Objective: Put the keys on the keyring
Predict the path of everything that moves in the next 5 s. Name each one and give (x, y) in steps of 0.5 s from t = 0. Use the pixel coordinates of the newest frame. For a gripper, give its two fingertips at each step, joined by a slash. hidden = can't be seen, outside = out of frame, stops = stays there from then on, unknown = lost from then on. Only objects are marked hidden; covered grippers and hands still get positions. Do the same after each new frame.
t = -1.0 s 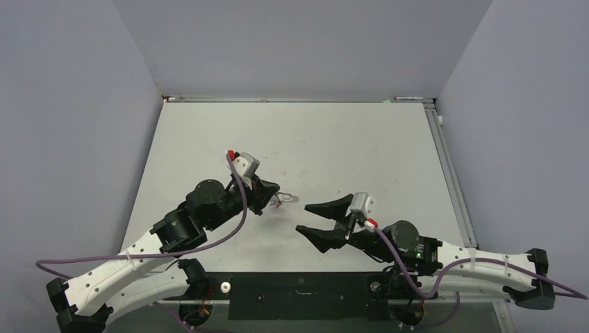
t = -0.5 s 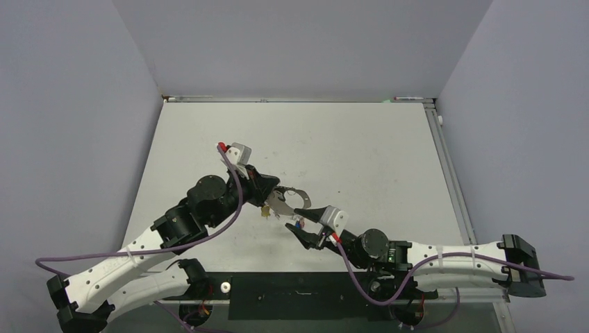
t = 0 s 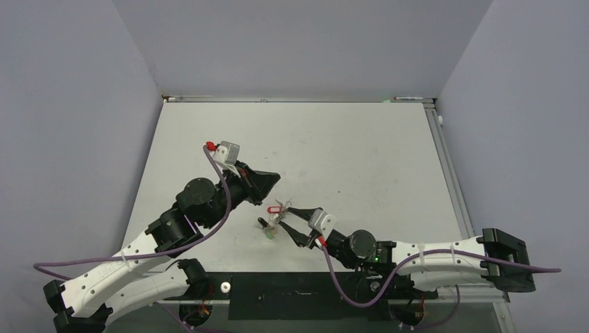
large metal keyring with tagged keys: (277, 219) (286, 240) (288, 243) (287, 241) (287, 238) (291, 235) (305, 235) (311, 223) (312, 213) (311, 200) (311, 200)
robot's left gripper: (277, 174)/(279, 175) (272, 179)/(275, 180) (255, 211)/(271, 214) (244, 201)/(261, 207) (230, 204)/(248, 213) (230, 205)/(248, 213) (230, 205)/(249, 213) (230, 205)/(248, 214) (229, 206)/(248, 214) (230, 206)/(249, 214) (218, 200)/(246, 207)
robot's right gripper: (279, 221)/(287, 208) (290, 213)/(301, 203) (306, 242)/(321, 235) (307, 270)/(320, 259) (305, 264)/(308, 262) (305, 250)/(307, 248) (313, 224)/(316, 222) (312, 195)/(314, 194) (311, 185)/(315, 184) (307, 171)/(319, 166) (320, 164)/(344, 158)

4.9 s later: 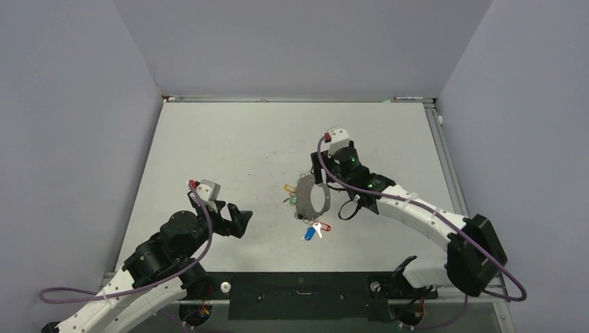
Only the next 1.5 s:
robot's left gripper: (224, 202)/(251, 211) (204, 196)/(234, 200) stops
robot's right gripper: (314, 169)/(336, 161) (343, 168)/(368, 166) (351, 178)/(375, 177) (341, 182)/(366, 179)

